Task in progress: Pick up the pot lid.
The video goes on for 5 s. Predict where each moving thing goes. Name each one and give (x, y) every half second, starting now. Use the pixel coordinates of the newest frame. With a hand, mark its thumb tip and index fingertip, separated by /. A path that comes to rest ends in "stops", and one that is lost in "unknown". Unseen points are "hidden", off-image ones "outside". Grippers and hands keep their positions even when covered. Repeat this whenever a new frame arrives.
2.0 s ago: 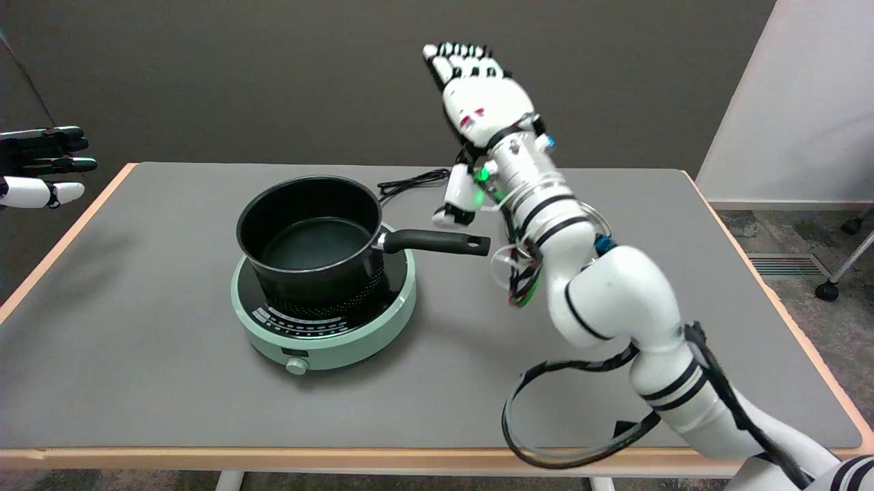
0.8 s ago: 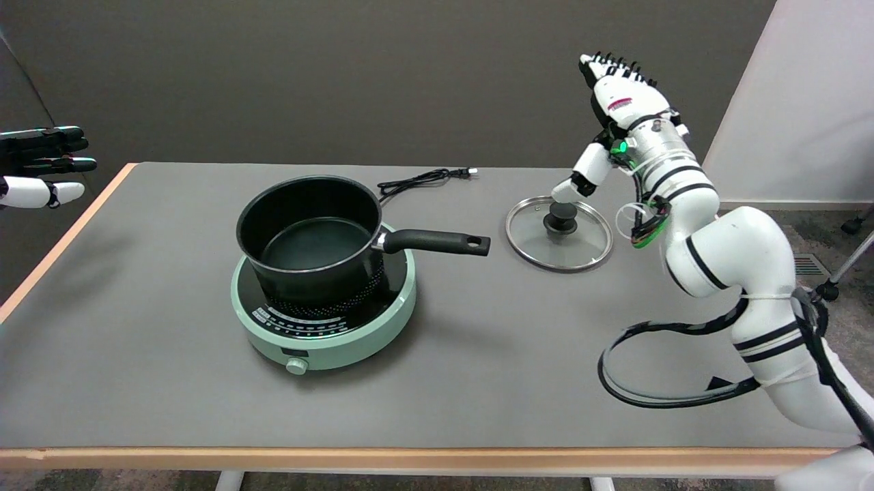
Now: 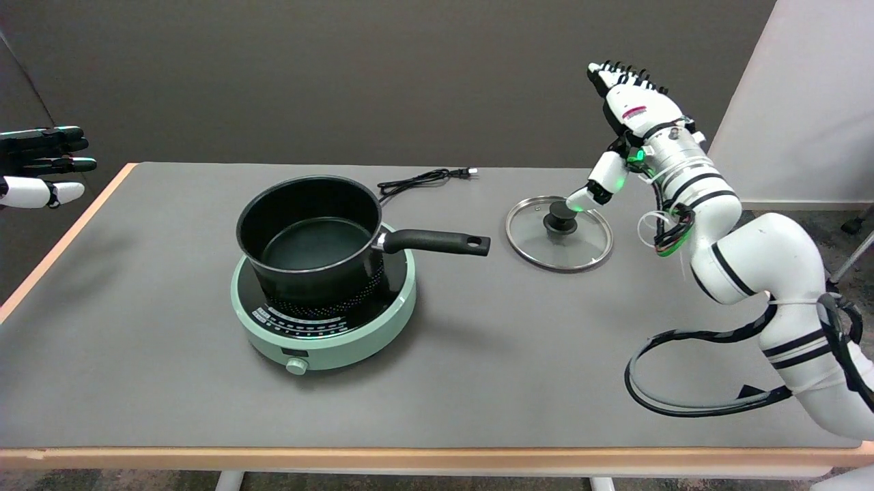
right robot hand: (569, 205)/(591, 67) (569, 224)/(584, 93) (557, 240)/(567, 120) (551, 244)/(559, 138) (549, 247)/(556, 153) (550, 241)/(557, 150) (550, 232)/(557, 138) (552, 215)/(559, 93) (553, 212)/(560, 76) (561, 210)/(562, 63) (574, 213)/(580, 60)

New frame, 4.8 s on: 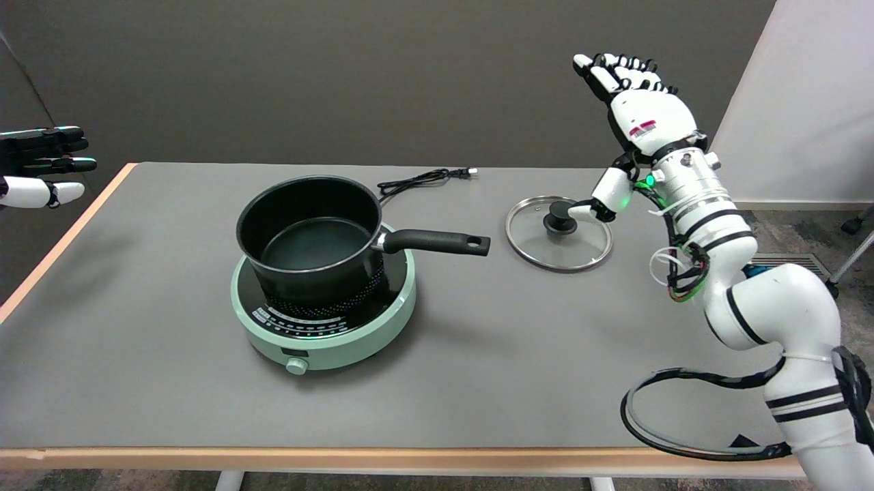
right robot hand: (571, 211)/(576, 59) (579, 215)/(586, 61) (567, 198)/(582, 90) (554, 180)/(579, 119) (555, 165)/(571, 134) (560, 169)/(567, 145) (557, 184)/(563, 154) (551, 196)/(556, 158) (544, 204)/(550, 163) (538, 212)/(545, 168) (544, 217)/(550, 177)

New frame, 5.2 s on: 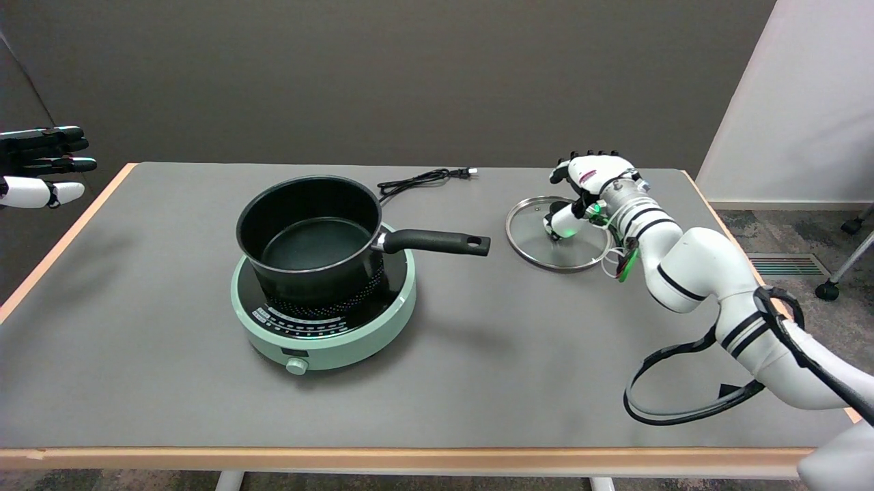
glass pot lid: (559, 232) (559, 232) (559, 232) (559, 232) (559, 232) (559, 234) (559, 237) (559, 238) (559, 237) (558, 231) (549, 206)
right robot hand: (546, 220)/(552, 180) (546, 220)/(554, 188) (547, 223)/(553, 200) (548, 224)/(552, 213) (547, 224)/(552, 213) (545, 225)/(552, 213) (541, 227)/(553, 215) (540, 228)/(554, 215) (540, 227)/(555, 215) (539, 223)/(553, 210) (530, 205)/(539, 192)

